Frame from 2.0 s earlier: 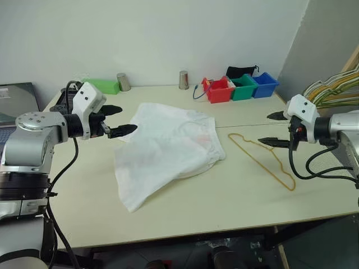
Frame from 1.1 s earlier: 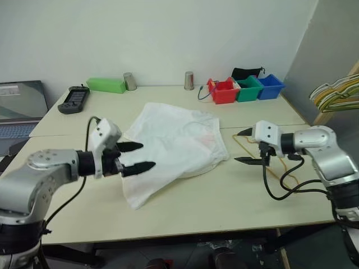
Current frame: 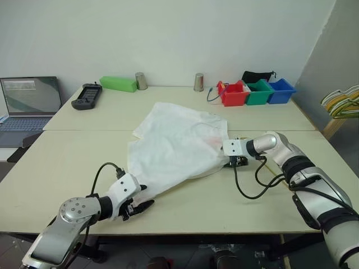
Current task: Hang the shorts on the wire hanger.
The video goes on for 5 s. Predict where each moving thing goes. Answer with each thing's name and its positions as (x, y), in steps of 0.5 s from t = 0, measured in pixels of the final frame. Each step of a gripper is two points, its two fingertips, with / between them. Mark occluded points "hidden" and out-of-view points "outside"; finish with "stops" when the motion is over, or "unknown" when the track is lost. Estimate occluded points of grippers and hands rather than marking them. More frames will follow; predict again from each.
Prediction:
white shorts: (177, 146) (179, 146) (182, 162) (181, 170) (181, 175) (180, 176) (162, 184) (164, 185) (166, 184) (169, 183) (166, 184)
yellow wire hanger: (274, 159) (274, 159) (274, 160) (274, 160) (273, 160) (272, 160) (247, 152) (251, 154) (255, 156) (265, 152) (247, 130)
left gripper: (148, 187)/(155, 201) (148, 191)/(150, 193) (130, 205)/(131, 208) (127, 208)/(127, 219) (127, 206)/(125, 226) (163, 142)/(164, 170) (203, 136)/(210, 161) (197, 146)/(205, 169) (194, 144)/(203, 167) (187, 140)/(197, 162) (168, 114)/(179, 133)
right gripper: (221, 148)/(221, 165) (229, 160)/(229, 163) (230, 188)/(230, 193) (230, 197)/(232, 211) (231, 202)/(236, 228) (254, 160)/(246, 183) (286, 158)/(278, 169) (277, 157)/(268, 169) (273, 165)/(268, 171) (279, 169)/(278, 172) (271, 144)/(271, 147)

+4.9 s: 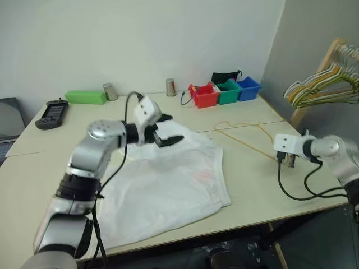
yellow wire hanger: (255, 137) (217, 101) (195, 106) (191, 107) (190, 108) (192, 109) (199, 126) (206, 138) (208, 132) (209, 129) (207, 129)
left gripper: (173, 117)/(184, 137) (148, 101)/(159, 116) (163, 115)/(169, 132) (167, 125)/(170, 137) (167, 132)/(169, 136) (168, 132)/(168, 134) (169, 134)/(168, 136) (176, 131)/(175, 134) (175, 128)/(175, 130) (177, 125)/(177, 128) (179, 126)/(178, 129)
right gripper: (277, 154)/(277, 156) (247, 106)/(247, 108) (230, 105)/(230, 107) (225, 105)/(225, 107) (224, 105)/(224, 108) (226, 108)/(226, 116) (235, 112)/(231, 130) (241, 124)/(238, 141) (245, 124)/(241, 140) (244, 125)/(240, 136) (238, 128)/(238, 132)

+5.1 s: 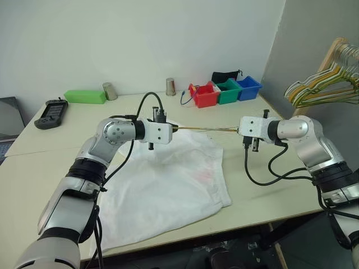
white shorts: (165, 185) (165, 185) (165, 185) (168, 184) (170, 183) (172, 181) (172, 180) (173, 179) (175, 178) (174, 171) (173, 163)
yellow wire hanger: (206, 129) (206, 129) (214, 131) (251, 142) (263, 164) (276, 187) (263, 180) (251, 173) (242, 163) (223, 143) (205, 123)
left gripper: (179, 126)/(178, 129) (179, 122)/(178, 132) (176, 113)/(179, 137) (162, 121)/(173, 146) (168, 138)/(180, 162) (174, 154)/(187, 179) (175, 151)/(186, 178) (175, 150)/(186, 177) (175, 149)/(186, 176) (168, 122)/(177, 149) (162, 96)/(168, 122)
right gripper: (237, 129)/(237, 132) (236, 131)/(236, 133) (245, 139)/(245, 141) (277, 168)/(276, 170) (285, 198)/(283, 201) (293, 229)/(291, 232) (275, 218)/(273, 220) (256, 206)/(255, 209) (242, 189)/(241, 191) (235, 162)/(235, 164) (229, 135)/(228, 137)

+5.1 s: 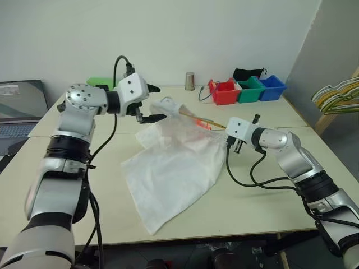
white shorts: (173, 162) (167, 166) (163, 167) (163, 167) (161, 168) (160, 170) (159, 173) (158, 175) (158, 176) (163, 176) (170, 177)
yellow wire hanger: (201, 119) (196, 124) (191, 123) (190, 119) (181, 117) (173, 115) (166, 111) (165, 113) (164, 115) (166, 125) (168, 138)
left gripper: (160, 90)/(167, 117) (169, 99)/(170, 125) (166, 110)/(165, 126) (169, 113)/(169, 117) (163, 124)/(163, 127) (157, 135)/(158, 137) (153, 145)/(154, 147) (151, 148)/(152, 149) (150, 150)/(151, 152) (148, 154)/(148, 156) (145, 159)/(145, 161)
right gripper: (228, 129)/(227, 132) (225, 130)/(225, 132) (222, 126)/(221, 128) (222, 126)/(222, 129) (226, 135)/(222, 141) (230, 143)/(222, 153) (227, 155)/(217, 166) (212, 152)/(207, 158) (197, 149)/(197, 151) (203, 147)/(202, 148) (208, 144)/(208, 145)

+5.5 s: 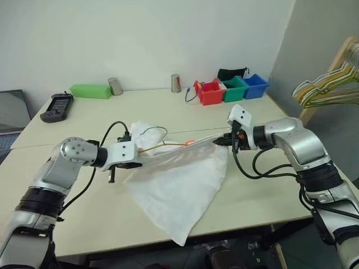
white shorts: (177, 177) (184, 171) (190, 167) (193, 165) (193, 166) (194, 165) stops
yellow wire hanger: (169, 151) (178, 147) (182, 145) (187, 147) (188, 147) (190, 144) (190, 143) (191, 143) (191, 143) (191, 142) (191, 140)
left gripper: (142, 164)/(142, 165) (152, 156)/(152, 158) (158, 151)/(158, 154) (160, 149)/(160, 152) (161, 148)/(161, 151) (161, 146)/(161, 149) (161, 145)/(161, 148) (161, 145)/(161, 148) (161, 146)/(161, 149) (161, 144)/(161, 149) (160, 135)/(162, 150)
right gripper: (213, 141)/(213, 142) (213, 134)/(212, 143) (216, 128)/(214, 146) (222, 130)/(221, 152) (216, 139)/(216, 151) (216, 141)/(216, 145) (219, 139)/(219, 144) (221, 135)/(221, 148) (219, 137)/(219, 147) (218, 140)/(218, 143) (218, 139)/(218, 141)

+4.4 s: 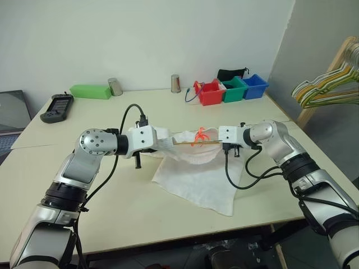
white shorts: (194, 164) (195, 163) (195, 162) (197, 162) (204, 166) (232, 172) (262, 168) (300, 148) (317, 144) (325, 142) (329, 142)
yellow wire hanger: (191, 143) (191, 140) (192, 137) (198, 136) (220, 138) (270, 144) (316, 143) (346, 120) (357, 113) hidden hidden
left gripper: (161, 146)/(161, 149) (160, 137)/(161, 149) (159, 128)/(162, 150) (155, 121)/(159, 148) (143, 114)/(154, 135) (199, 121)/(208, 147) (238, 117)/(249, 144) (260, 107)/(273, 137) (264, 104)/(277, 134) (264, 102)/(276, 132) (262, 101)/(274, 131)
right gripper: (218, 140)/(218, 143) (218, 139)/(218, 142) (218, 138)/(218, 140) (223, 140)/(223, 143) (243, 157)/(242, 159) (276, 181)/(274, 184) (301, 193)/(299, 195) (321, 164)/(320, 166) (340, 152)/(338, 155) (348, 146)/(346, 148) (343, 142)/(342, 144)

